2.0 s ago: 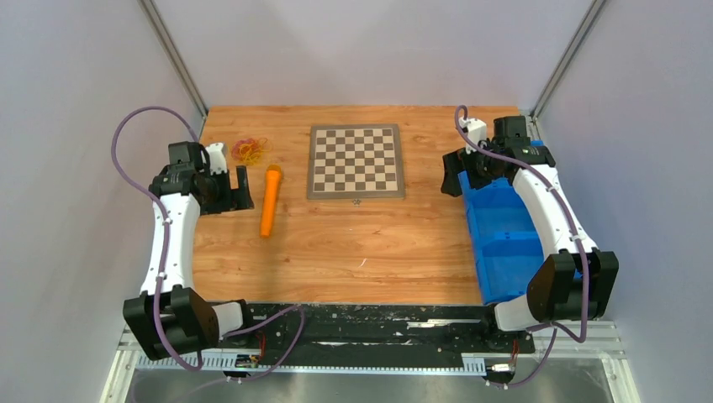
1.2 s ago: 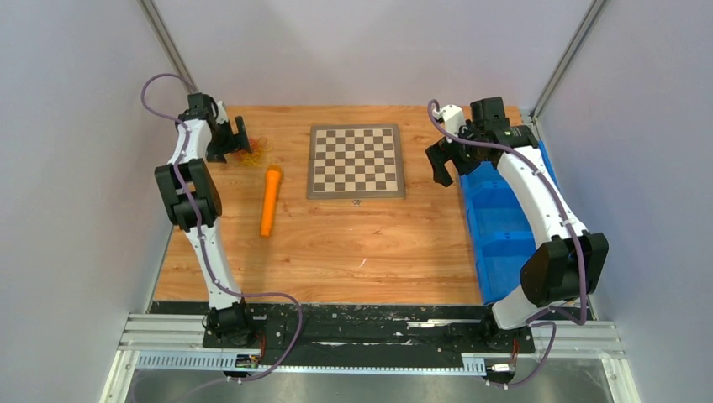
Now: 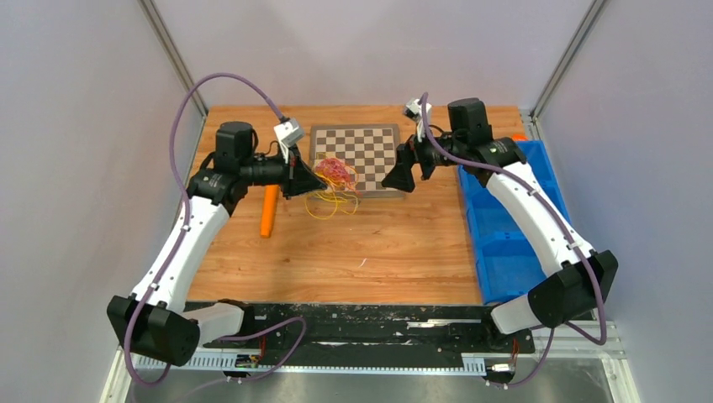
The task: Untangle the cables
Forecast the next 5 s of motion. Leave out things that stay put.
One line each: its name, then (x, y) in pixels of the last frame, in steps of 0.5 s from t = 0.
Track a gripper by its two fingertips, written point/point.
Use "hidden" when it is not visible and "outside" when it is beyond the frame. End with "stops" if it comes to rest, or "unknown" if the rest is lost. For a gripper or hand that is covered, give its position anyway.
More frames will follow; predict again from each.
yellow cable: (331, 198) (344, 208) (338, 220) (338, 225) (368, 223) (377, 223) (380, 225) (364, 200) (279, 108) (214, 61) (228, 153)
yellow cable: (334, 194) (351, 205) (354, 211) (358, 215) (379, 222) (386, 227) (389, 233) (386, 229) (386, 225) (387, 226) (379, 229)
pink cable: (334, 173) (349, 188) (348, 203) (356, 211) (394, 217) (402, 222) (401, 224) (390, 217) (392, 214) (395, 217) (388, 214)
pink cable: (336, 174) (351, 188) (352, 202) (360, 210) (396, 217) (404, 223) (403, 225) (392, 219) (394, 217) (397, 219) (390, 217)
orange cable: (335, 181) (352, 195) (353, 206) (362, 213) (397, 221) (407, 228) (406, 235) (395, 231) (398, 231) (401, 235) (393, 233)
robot's left gripper: (326, 183)/(326, 183) (349, 197)/(349, 197) (314, 223)/(314, 223) (317, 225)/(317, 225) (296, 233)/(308, 249) (352, 204)/(368, 218) (370, 222)/(370, 222) (350, 183)/(350, 183) (236, 54)/(236, 54) outside (208, 112)/(208, 112)
robot's right gripper: (382, 184)/(397, 163) (363, 190)/(364, 188) (406, 181)/(407, 180) (415, 183)/(416, 182) (416, 195)/(417, 194) (412, 229)/(424, 212) (406, 224)/(423, 210) (399, 227)/(400, 227) (405, 229)/(406, 228) stops

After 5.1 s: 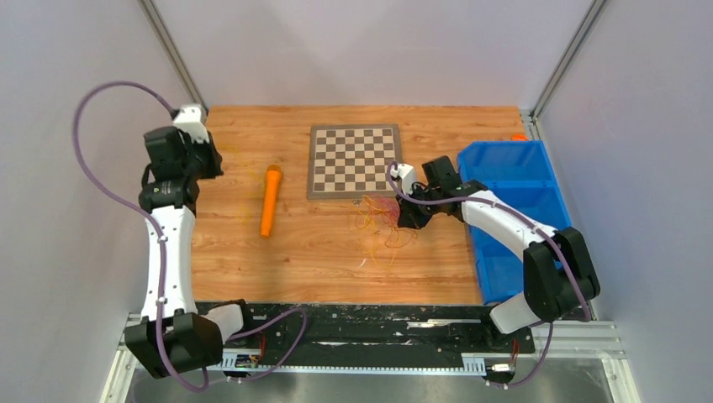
yellow cable: (239, 191) (234, 208) stops
yellow cable: (375, 229) (373, 220) (373, 227) (374, 230) (355, 218) (312, 172) (266, 102) (228, 67) (224, 109) (239, 189) (239, 189)
pink cable: (385, 213) (379, 204) (376, 203) (372, 192) (380, 192) (393, 203) (397, 218) (395, 223) (386, 215) (373, 214) (361, 225)
pink cable: (388, 216) (383, 207) (379, 206) (375, 196) (384, 196) (397, 205) (400, 220) (397, 224) (390, 216) (376, 215) (364, 227)
orange cable: (390, 232) (389, 224) (385, 225) (381, 218) (388, 217) (402, 222) (407, 234) (408, 237) (400, 231) (388, 231) (374, 237)
robot's left gripper: (215, 157)/(220, 157) (292, 182)/(309, 206) (319, 209)/(331, 235) (344, 198)/(355, 227) (349, 200)/(349, 200) (276, 121)/(276, 121) (213, 38)/(213, 38) outside (209, 67)/(217, 68) (281, 140)/(298, 158) (343, 207)/(345, 228)
robot's right gripper: (399, 225)/(399, 224) (390, 217)/(390, 216) (387, 214)/(387, 213) (384, 209)/(384, 208) (394, 202)/(395, 201) (412, 226)/(413, 225) (414, 229)/(414, 229) (419, 240)/(419, 239) (405, 229)/(405, 228) (391, 223)/(391, 222) (379, 234)/(379, 232)

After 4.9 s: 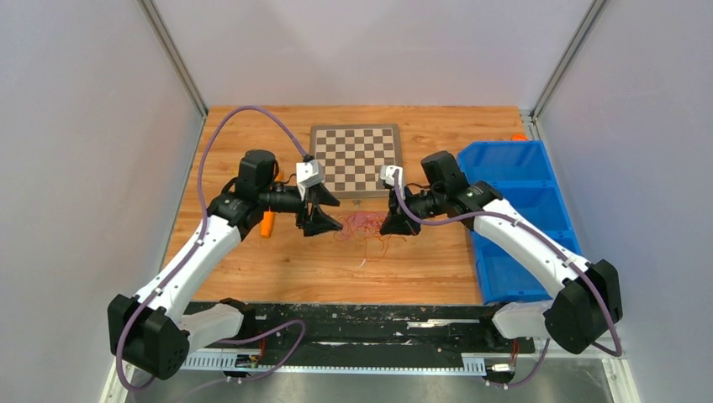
pink cable: (361, 225) (361, 229) (368, 228) (384, 218) (315, 135) (284, 112) (285, 125) (301, 125) (283, 105) (250, 104) (285, 224)
pink cable: (364, 226) (365, 230) (372, 229) (393, 224) (409, 234) (414, 237) (396, 237) stops
orange cable: (374, 237) (373, 238) (378, 238) (398, 236) (403, 243) (409, 244) (398, 244) stops
robot's left gripper: (340, 204)/(343, 227) (343, 219)/(344, 230) (343, 226)/(343, 229) (322, 168)/(322, 168) (234, 35)/(234, 35) outside (246, 37)/(246, 37) (261, 40)/(261, 40) outside outside (264, 189)/(264, 189)
robot's right gripper: (380, 232)/(380, 231) (381, 236)/(381, 235) (382, 237)/(382, 236) (411, 235)/(412, 234) (422, 243)/(423, 242) (428, 252)/(428, 252) (400, 217)/(412, 194) (338, 210)/(347, 182) (360, 218)/(360, 216) (374, 220)/(374, 219) (377, 214)/(377, 213)

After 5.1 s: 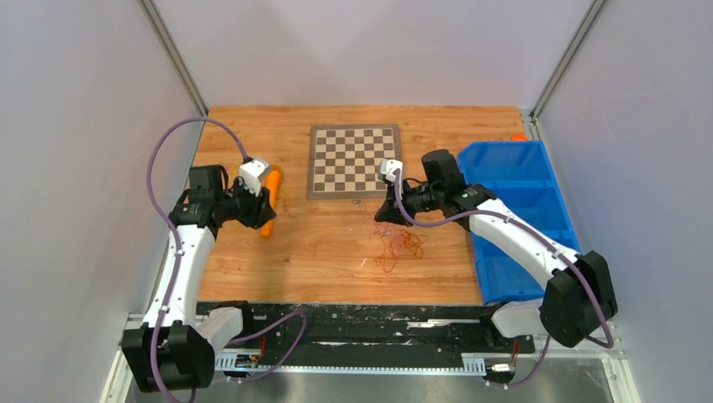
pink cable: (293, 249) (310, 267) (310, 272) (310, 272) (310, 272) (307, 269) (303, 264) (298, 260) (294, 251) (292, 245) (290, 245)
pink cable: (393, 234) (386, 238) (380, 238) (361, 226) (343, 209) (337, 202) (333, 201) (323, 190) (304, 180) (298, 174) (294, 177)
orange cable: (399, 245) (397, 251) (395, 256) (387, 246) (385, 234) (389, 231) (388, 231) (387, 232) (386, 236) (381, 236) (380, 237)
robot's left gripper: (266, 207)/(274, 213) (330, 197)/(333, 225) (362, 222)/(361, 226) (336, 196)/(336, 196) (312, 181)/(312, 181) (307, 181)/(307, 181) (311, 175)/(311, 175) (274, 141)/(274, 141) (236, 118)/(236, 118) (260, 127)/(260, 127) (275, 135)/(275, 135)
robot's right gripper: (375, 219)/(375, 218) (366, 239)/(366, 238) (365, 243)/(365, 241) (384, 258)/(385, 256) (405, 241)/(405, 241) (383, 226)/(393, 202) (331, 224)/(336, 199) (371, 220)/(371, 219) (389, 225)/(389, 225) (350, 200)/(360, 173) (300, 209)/(303, 178)

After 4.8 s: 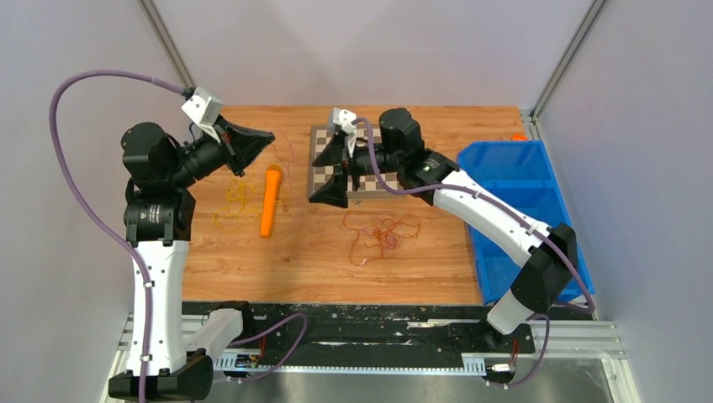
pink cable: (290, 245) (290, 245) (290, 245) (290, 245) (288, 245) (275, 247) (265, 247) stops
pink cable: (294, 176) (295, 180) (339, 206) (345, 168) (347, 121) (390, 130) (390, 145) (390, 147) (396, 137) (417, 144) (479, 163)
robot's left gripper: (274, 135)/(274, 135) (266, 129)/(266, 129) (248, 168)/(248, 168) (300, 183)/(316, 211) (360, 195)/(371, 218) (385, 171)/(385, 171) (381, 134)/(381, 134) (382, 154)/(382, 154) (403, 140)/(403, 140) (402, 134)/(403, 139) (316, 134)/(337, 150)
robot's right gripper: (310, 197)/(314, 164) (314, 210)/(315, 209) (355, 204)/(355, 203) (330, 129)/(330, 128) (328, 104)/(328, 104) (394, 97)/(394, 97) (398, 159)/(399, 158) (388, 159)/(389, 159) (388, 160)/(397, 144) (394, 145)/(394, 144) (485, 137)/(486, 137)

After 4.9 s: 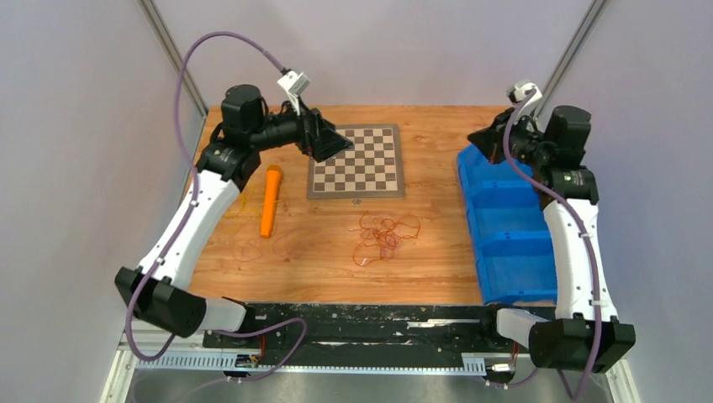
pink cable: (265, 247) (265, 247) (265, 247) (265, 247) (276, 247) (333, 211) (359, 205) (373, 211) (397, 183) (491, 136) (499, 154)
pink cable: (474, 159) (490, 171) (489, 174) (488, 175) (488, 175) (488, 175) (488, 175) (488, 175) hidden (488, 175) (488, 175)
robot's left gripper: (337, 127)/(354, 143) (278, 177)/(303, 191) (258, 240)/(275, 260) (280, 236)/(292, 256) (306, 250)/(306, 250) (344, 179)/(344, 179) (357, 167)/(357, 167) (361, 160)/(361, 160) (325, 126)/(339, 144) (319, 133)/(336, 151) (307, 154)/(328, 170)
robot's right gripper: (468, 136)/(469, 136) (487, 160)/(499, 158) (456, 161)/(482, 149) (449, 163)/(473, 150) (439, 165)/(459, 152) (371, 211)/(373, 176) (335, 195)/(343, 161) (339, 170)/(340, 165) (397, 121)/(398, 120) (495, 92)/(496, 91) (507, 110)/(508, 110)

